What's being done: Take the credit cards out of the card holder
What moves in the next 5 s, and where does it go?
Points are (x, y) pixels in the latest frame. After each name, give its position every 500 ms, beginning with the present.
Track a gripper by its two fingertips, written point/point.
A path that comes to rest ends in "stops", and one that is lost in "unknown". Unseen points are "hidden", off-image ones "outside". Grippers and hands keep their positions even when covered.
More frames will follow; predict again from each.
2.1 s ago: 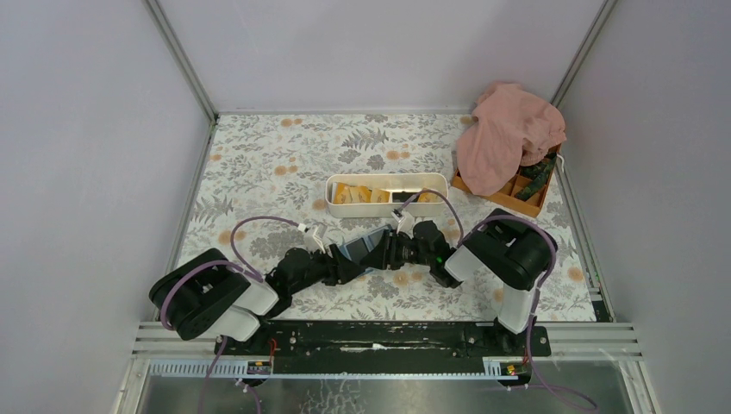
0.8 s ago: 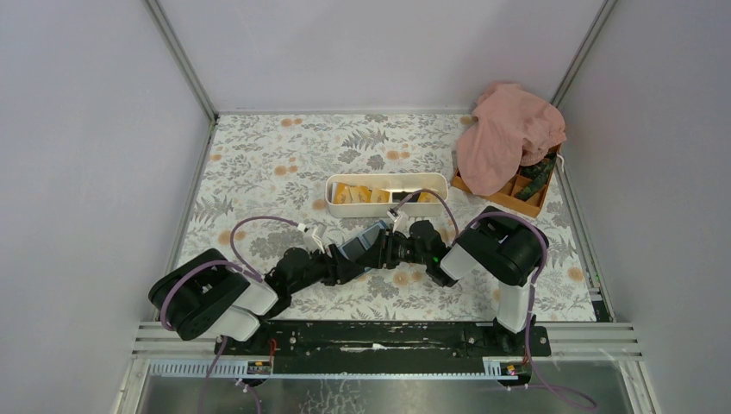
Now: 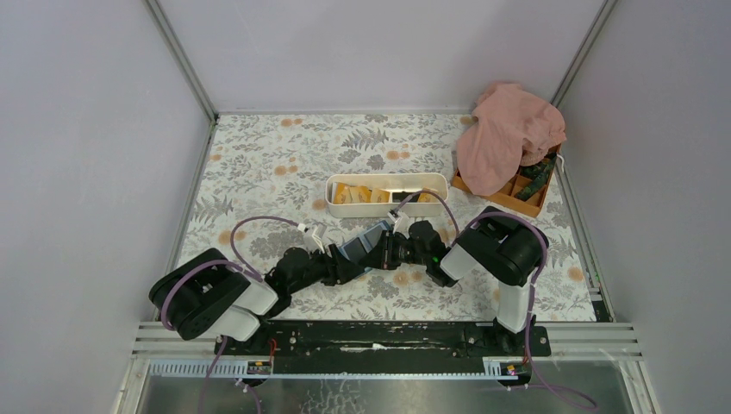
black credit card: (356, 248) (359, 248) (363, 249) (365, 249) (375, 240) (381, 241) (385, 244) (380, 251) (377, 254) (374, 255) (361, 217)
robot's left gripper: (356, 267)/(364, 267) (356, 266)/(364, 265) (356, 265)/(363, 264) (356, 265)/(363, 264) (356, 265)/(363, 265) (353, 254)/(361, 256) (358, 257)/(366, 261) (366, 257)/(371, 263) (372, 262)/(373, 263) (373, 262)/(373, 262) (372, 229)/(372, 229)
robot's right gripper: (359, 262)/(360, 262) (363, 259)/(365, 259) (371, 254)/(373, 253) (376, 252)/(376, 252) (382, 245)/(382, 245) (396, 243)/(396, 243) (398, 249)/(398, 249) (391, 257)/(391, 257) (384, 262)/(384, 262) (385, 261)/(385, 261) (408, 240)/(415, 237)

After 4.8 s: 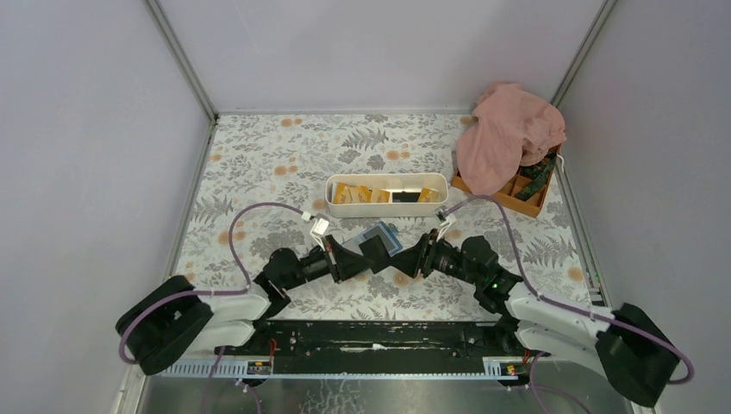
black credit card: (376, 254) (346, 180) (345, 180) (343, 185) (340, 189) (337, 191) (335, 192) (336, 192) (339, 193) (342, 194) hidden
robot's left gripper: (374, 260)/(374, 260) (343, 187)/(343, 187) (341, 180)/(341, 180) (342, 186)/(342, 186) (340, 184)/(340, 184) (336, 188)/(336, 188) (334, 191)/(334, 191) (337, 183)/(337, 183) (334, 192)/(334, 192) (326, 190)/(333, 190) (375, 211)/(377, 212)
robot's right gripper: (387, 259)/(393, 255) (423, 241)/(431, 239) (425, 246)/(434, 244) (424, 249)/(433, 246) (425, 248)/(433, 245) (425, 248)/(434, 245) (425, 249)/(434, 246) (426, 248)/(435, 245) (427, 248)/(436, 246) (427, 249)/(436, 246) (420, 258)/(420, 258)

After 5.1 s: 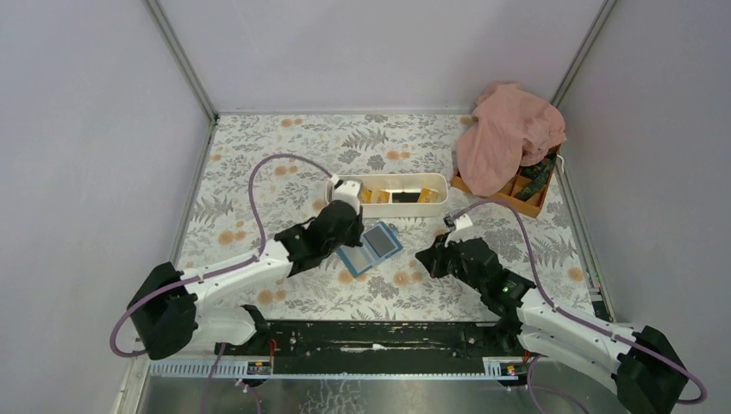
robot's left gripper: (364, 227)/(364, 227) (343, 245)/(352, 245) (330, 242)/(336, 241) (321, 243)/(326, 242) (321, 244)/(325, 243) (330, 250)/(334, 250) (340, 250)/(344, 249) (342, 249)/(346, 249) (332, 242)/(335, 242) (331, 248)/(333, 248) (331, 249)/(333, 249)
robot's right gripper: (417, 254)/(417, 254) (383, 250)/(395, 245) (349, 260)/(366, 249) (356, 263)/(370, 253) (360, 259)/(368, 254) (364, 253)/(370, 250) (370, 244)/(384, 239) (387, 236)/(402, 232) (365, 251)/(378, 244) (382, 233)/(382, 233) (391, 236)/(391, 236)

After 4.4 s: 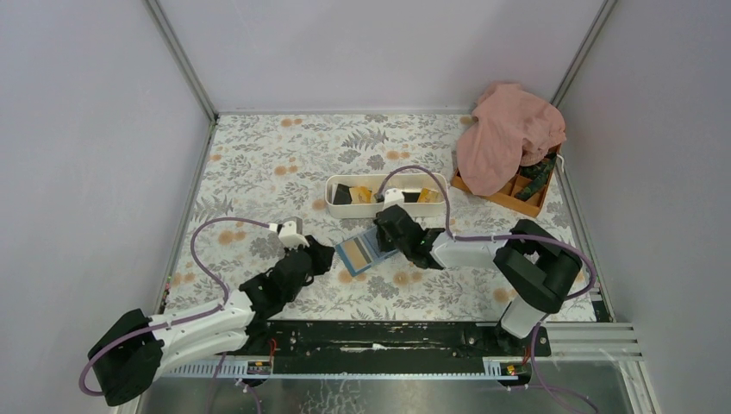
robot's left gripper: (331, 249)/(333, 248) (331, 249)/(333, 249) (332, 253)/(334, 253) (332, 253)/(334, 253) (332, 252)/(334, 252) (334, 255)/(336, 255) (350, 246)/(350, 246) (360, 240)/(360, 240) stops
robot's right gripper: (378, 235)/(378, 235) (389, 235)/(389, 235) (404, 246)/(404, 246) (397, 235)/(407, 233) (405, 230)/(405, 230) (414, 236)/(415, 235) (403, 230)/(403, 230) (375, 239)/(375, 239) (372, 243)/(384, 240) (365, 242)/(377, 240) (365, 245)/(375, 244)

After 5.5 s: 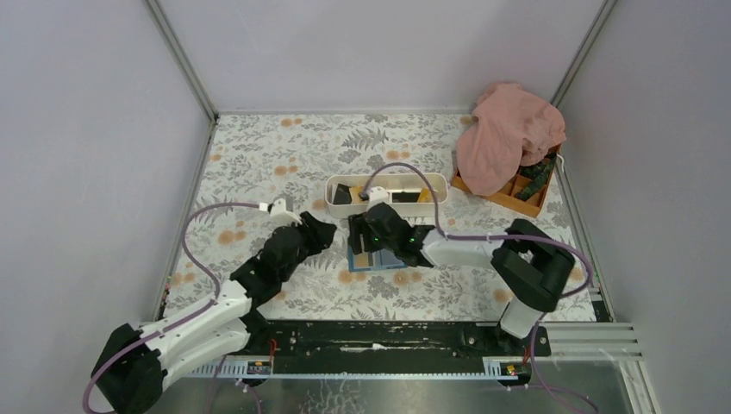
blue card holder: (378, 253) (379, 252) (383, 250) (385, 250) (387, 250) (389, 251) (391, 252) (394, 256) (400, 261) (412, 262) (412, 262)
robot's left gripper: (326, 228)/(334, 225) (305, 233)/(315, 230) (306, 237)/(316, 234) (309, 239)/(318, 236) (318, 238)/(327, 236) (345, 239)/(352, 237) (361, 247)/(366, 246) (366, 251)/(371, 250) (370, 250)/(374, 250) (375, 246)/(377, 245) (393, 250)/(395, 250)
robot's right gripper: (351, 240)/(370, 233) (354, 247)/(374, 238) (361, 243)/(366, 241) (366, 241)/(366, 241) (371, 240)/(371, 240) (375, 240)/(375, 240) (375, 239)/(375, 239) (379, 242)/(379, 242) (391, 246)/(391, 246) (405, 246)/(405, 246) (405, 247)/(405, 247)

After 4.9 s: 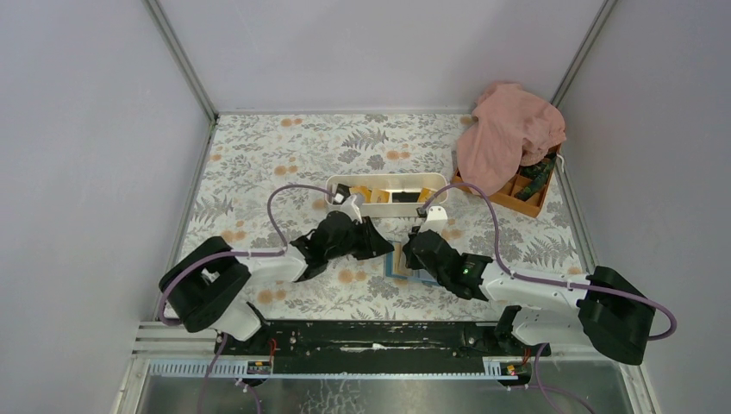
robot's left gripper: (392, 247)/(393, 247) (400, 257)/(402, 257) (413, 259)/(414, 259) (421, 260)/(422, 259) (430, 263)/(431, 262) (430, 262)/(433, 261) (418, 262)/(420, 262) (403, 260)/(415, 257) (413, 260)/(421, 258) (421, 264)/(427, 263) (421, 265)/(422, 265)
robot's right gripper: (405, 247)/(405, 247) (405, 246)/(405, 246) (412, 248)/(412, 248) (411, 243)/(430, 243) (435, 245)/(435, 245) (445, 253)/(445, 253) (440, 255)/(440, 255) (440, 259)/(440, 259) stops

